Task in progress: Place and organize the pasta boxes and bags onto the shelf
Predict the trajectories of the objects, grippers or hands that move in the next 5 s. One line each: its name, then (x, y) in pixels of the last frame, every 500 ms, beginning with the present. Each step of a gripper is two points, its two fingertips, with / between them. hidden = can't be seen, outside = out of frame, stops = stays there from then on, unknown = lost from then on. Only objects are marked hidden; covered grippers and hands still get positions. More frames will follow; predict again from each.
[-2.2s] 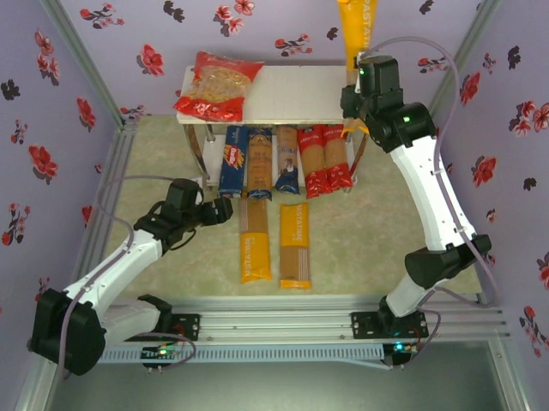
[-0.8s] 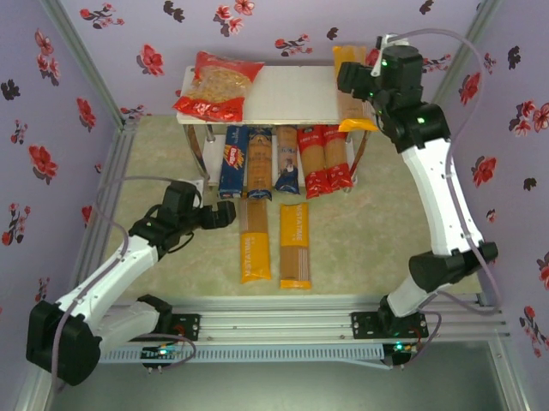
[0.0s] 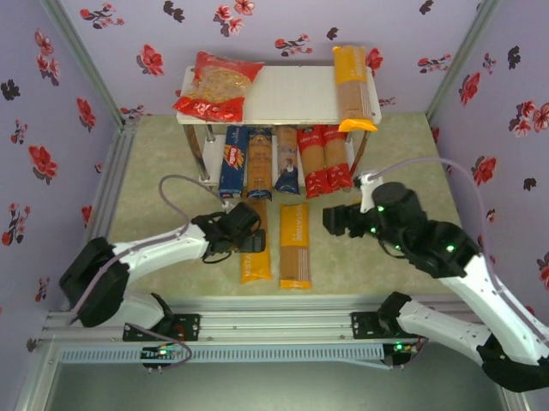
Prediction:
yellow spaghetti bag: (254, 239) (254, 239) (254, 239) (252, 242) (249, 249) (255, 215) (264, 140) (270, 86) (274, 66) (278, 75) (283, 84)
robot's left gripper: (228, 240)/(258, 240) (240, 239)/(270, 239) (241, 243)/(267, 243) (246, 248)/(255, 249) (245, 257)/(248, 258) (251, 246)/(254, 246) (257, 154)/(260, 155) (266, 101)/(269, 102) (270, 81)/(273, 82) (273, 80)/(283, 81) (274, 78)/(286, 79)
robot's right gripper: (326, 210)/(353, 203) (320, 236)/(346, 233) (320, 237)/(345, 234) (318, 237)/(343, 234) (318, 233)/(344, 231) (315, 230)/(342, 228) (308, 229)/(334, 228) (295, 227)/(320, 226) (289, 229)/(314, 228) stops

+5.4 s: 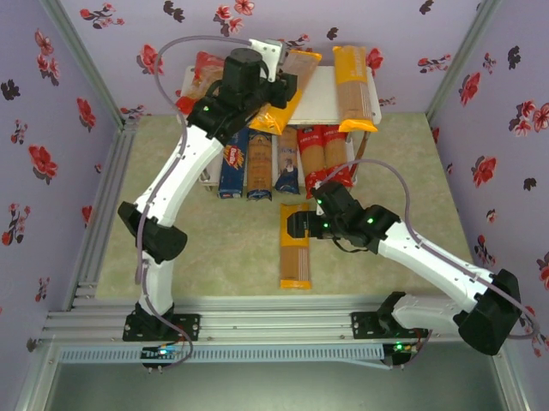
yellow spaghetti bag: (295, 246) (295, 246) (295, 246) (295, 246) (295, 246) (295, 245) (297, 235) (305, 173) (316, 82) (321, 67) (322, 67)
robot's left gripper: (280, 75)/(292, 77) (254, 102)/(278, 116) (213, 222)/(238, 230) (210, 214)/(234, 217) (208, 214)/(231, 215) (210, 211)/(232, 211) (212, 209)/(234, 208) (206, 195)/(228, 193) (203, 187)/(226, 186) (196, 188)/(220, 188) (191, 190)/(215, 189)
robot's right gripper: (292, 225)/(317, 225) (295, 231)/(320, 231) (287, 261)/(316, 260) (277, 258)/(308, 258) (283, 257)/(310, 257) (291, 256)/(296, 256) (295, 249)/(299, 249) (319, 217)/(323, 216) (315, 110)/(320, 109) (319, 90)/(324, 89) (321, 86)/(325, 86)

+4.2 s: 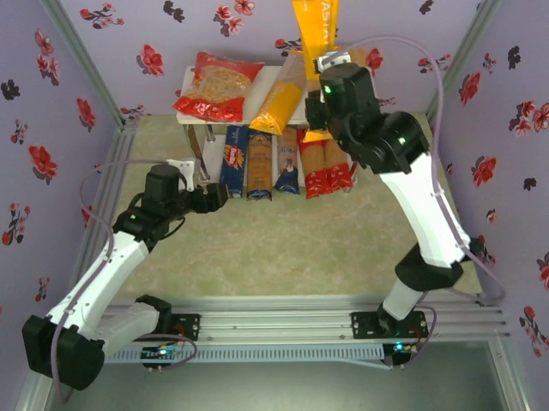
yellow spaghetti bag: (287, 92) (287, 92) (287, 92) (284, 92) (278, 92) (270, 92) stops
yellow spaghetti bag: (319, 66) (322, 69) (322, 66) (315, 74) (305, 79) (298, 81) (307, 88) (313, 89) stops
robot's left gripper: (201, 189)/(224, 188) (194, 189)/(218, 188) (190, 191)/(214, 189) (189, 190)/(213, 189) (190, 191)/(213, 189) (190, 191)/(214, 189) (191, 192)/(215, 190) (191, 192)/(215, 190) (191, 192)/(215, 190) (191, 194)/(214, 192) (182, 194)/(210, 189)
robot's right gripper: (318, 95)/(324, 94) (321, 90)/(326, 89) (318, 85)/(323, 86) (310, 84)/(315, 84) (304, 83)/(307, 84) (298, 83)/(302, 84) (309, 89)/(312, 89) (314, 89)/(317, 89) (306, 91)/(322, 93) (300, 84)/(319, 86) (377, 136)/(399, 140)

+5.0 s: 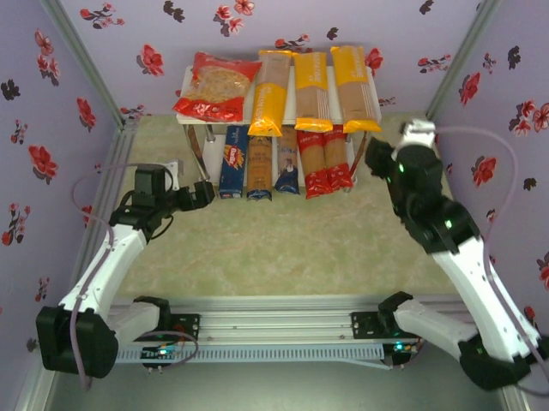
robot's left gripper: (182, 194)/(210, 188) (164, 184)/(193, 176) (142, 194)/(174, 184) (142, 206)/(173, 200) (150, 198)/(181, 195) (150, 197)/(181, 194) (150, 196)/(181, 193) (146, 191)/(176, 187) stops
robot's right gripper: (378, 138)/(401, 142) (399, 204)/(425, 214) (396, 207)/(423, 218) (392, 207)/(423, 219) (386, 213)/(419, 226) (388, 200)/(417, 212) (372, 189)/(402, 195) stops

